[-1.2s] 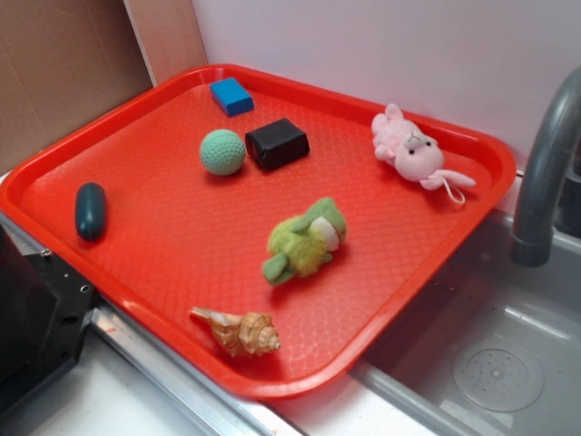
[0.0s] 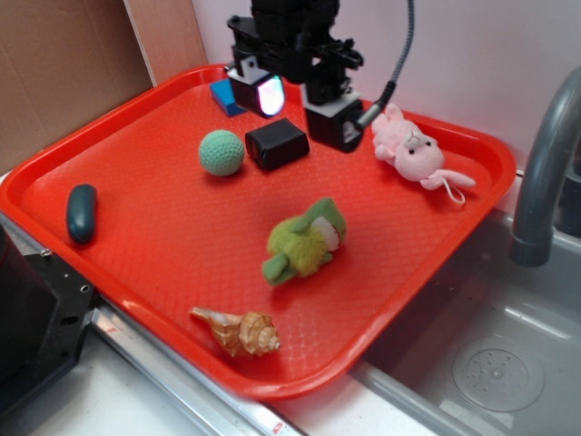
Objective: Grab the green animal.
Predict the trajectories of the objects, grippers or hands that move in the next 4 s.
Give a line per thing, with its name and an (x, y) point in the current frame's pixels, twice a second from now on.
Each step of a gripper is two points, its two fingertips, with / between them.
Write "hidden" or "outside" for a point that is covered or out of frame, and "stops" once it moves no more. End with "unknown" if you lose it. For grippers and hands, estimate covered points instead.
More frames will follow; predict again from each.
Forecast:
green plush animal: (305, 242) (305, 242) (305, 242) (279, 224) (237, 195) (194, 166) (160, 121) (138, 50) (125, 8)
robot's right gripper: (283, 119)/(344, 144) (306, 209)/(357, 241) (273, 216)/(319, 260) (274, 230)/(309, 274) (311, 227)/(340, 264) (283, 172)/(299, 194) (110, 94)/(127, 112) (69, 34)/(91, 43) outside

